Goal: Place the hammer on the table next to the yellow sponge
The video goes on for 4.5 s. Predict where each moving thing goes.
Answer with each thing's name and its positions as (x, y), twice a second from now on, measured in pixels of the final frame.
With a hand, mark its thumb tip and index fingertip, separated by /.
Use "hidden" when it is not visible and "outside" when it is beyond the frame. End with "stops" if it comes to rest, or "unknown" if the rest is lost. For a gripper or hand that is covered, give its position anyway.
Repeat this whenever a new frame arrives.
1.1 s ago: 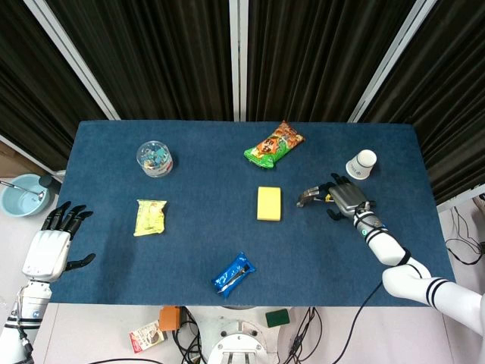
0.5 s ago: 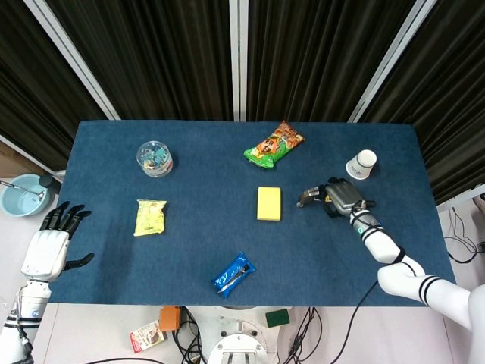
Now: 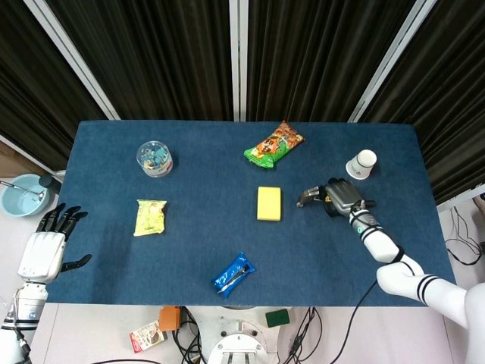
black-handled claw hammer: (335, 199) (336, 197) (337, 195) (332, 193) (311, 195) (303, 197) (308, 199) (328, 193) (338, 197) (336, 208)
left robot hand: (91, 256)/(87, 213) (90, 256)/(86, 214) (88, 258)/(83, 215) (86, 259)/(81, 216) (85, 260)/(80, 216) (83, 261)/(77, 218) (84, 262)/(78, 218) (85, 262)/(80, 218) (86, 261)/(82, 218) (83, 258)/(79, 215)
right robot hand: (324, 203)/(321, 189) (324, 202)/(320, 190) (323, 201)/(319, 190) (315, 198)/(311, 189) (296, 199)/(292, 190) (288, 200)/(285, 190) (294, 201)/(291, 192) (312, 194)/(311, 184) (326, 197)/(325, 181) (344, 201)/(345, 159)

